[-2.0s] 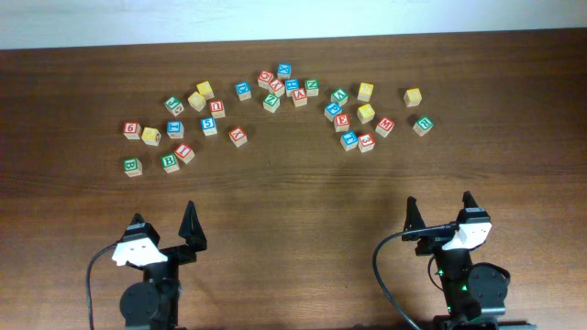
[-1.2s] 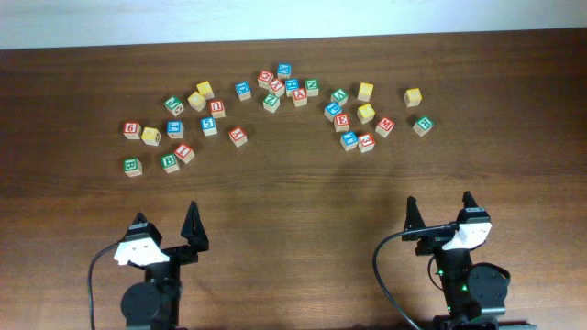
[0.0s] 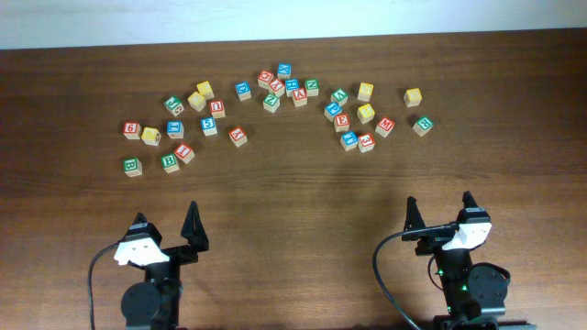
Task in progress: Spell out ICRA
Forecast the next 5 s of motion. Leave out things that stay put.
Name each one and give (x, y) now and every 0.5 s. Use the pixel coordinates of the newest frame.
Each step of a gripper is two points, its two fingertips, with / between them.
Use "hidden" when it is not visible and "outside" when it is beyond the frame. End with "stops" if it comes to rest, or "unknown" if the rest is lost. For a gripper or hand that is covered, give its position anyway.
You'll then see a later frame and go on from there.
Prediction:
robot's left gripper: (143, 214)/(189, 204) (143, 214)/(189, 204) (143, 214)/(189, 204) (143, 214)/(189, 204) (143, 214)/(189, 204) (143, 214)/(189, 204) (143, 214)/(189, 204) (143, 214)/(189, 204) (148, 205)/(195, 201) (126, 204)/(187, 209) (108, 154)/(178, 164)

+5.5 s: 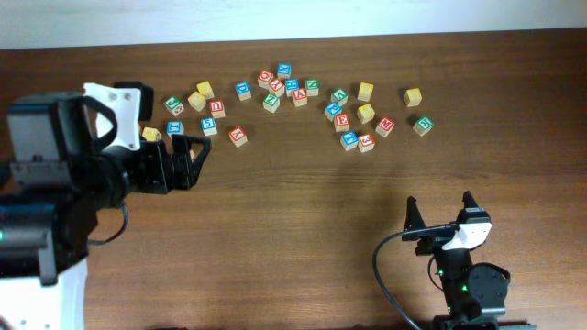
robot's left gripper: (151, 143)/(202, 144) (181, 151)/(181, 151) (181, 154)/(181, 154) (184, 163)/(185, 163) (183, 156)/(183, 156) (182, 118)/(182, 118) (176, 114)/(176, 114) (175, 142)/(177, 141) (184, 163)/(185, 163) (184, 147)/(190, 145) (178, 141)/(197, 136)

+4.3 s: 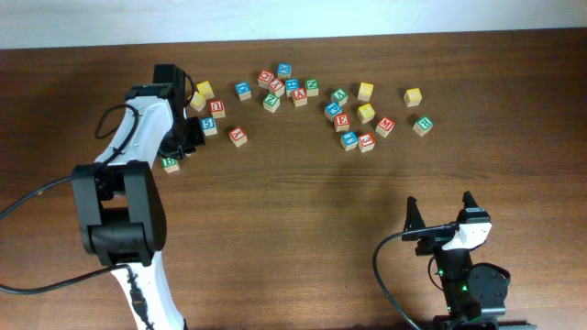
red letter I block: (186, 148) (186, 145) (186, 143) (186, 141) (186, 139) (185, 141) (183, 140) (182, 129) (208, 163) (229, 194) (229, 208)
robot's left gripper: (186, 154)/(188, 153) (177, 145)/(198, 139) (178, 139)/(196, 133) (178, 139)/(193, 133) (181, 140)/(190, 136) (176, 148)/(194, 141) (175, 143)/(186, 140) (176, 125)/(182, 123) (178, 143)/(186, 141) (226, 197)/(233, 197) (225, 206)/(232, 206)

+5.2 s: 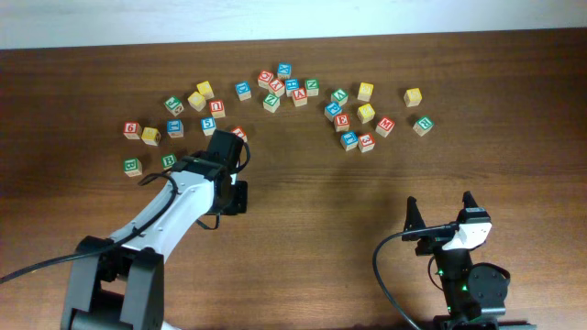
robot's left gripper: (225, 205)/(232, 206) (217, 203)/(225, 203) (217, 204)/(226, 204) (217, 204)/(227, 204) (207, 201)/(236, 202) (223, 189)/(234, 189) (234, 190)/(235, 190) (235, 189)/(235, 189) (232, 190)/(232, 190) (228, 194)/(228, 194) (228, 199)/(229, 199)

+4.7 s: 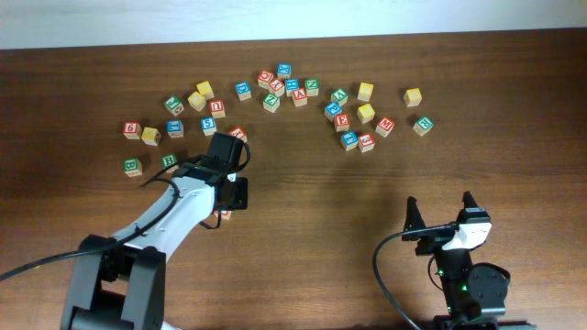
red letter I block: (223, 210) (223, 211) (223, 211) (223, 211) (222, 212) (221, 214) (220, 216) (218, 218) (212, 219) stops
robot's left gripper: (228, 198)/(229, 198) (228, 195)/(230, 195) (233, 192)/(233, 192) (235, 197)/(235, 197) (233, 199)/(233, 199) (231, 206)/(231, 206) (230, 209)/(230, 209) (228, 215)/(229, 215) (222, 217)/(225, 217) (221, 203)/(243, 204) (194, 208)/(232, 208)

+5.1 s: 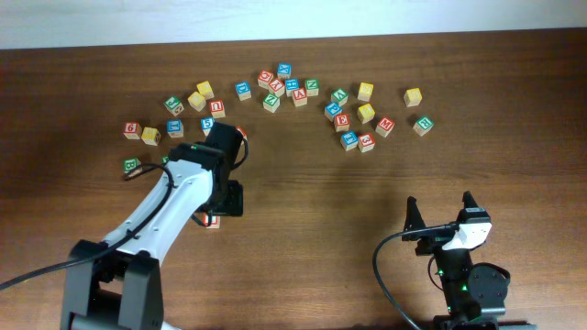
red letter I block: (212, 219) (212, 219) (212, 219) (212, 219) hidden hidden hidden hidden hidden (214, 205) (214, 205)
robot's left gripper: (195, 210)/(230, 210) (200, 224)/(225, 224) (200, 222)/(219, 220) (209, 218)/(216, 217) (211, 206)/(218, 206) (207, 203)/(222, 203) (210, 203)/(220, 203) (207, 205)/(217, 204) (200, 205)/(224, 204) (208, 168)/(208, 168) (216, 142)/(217, 142)

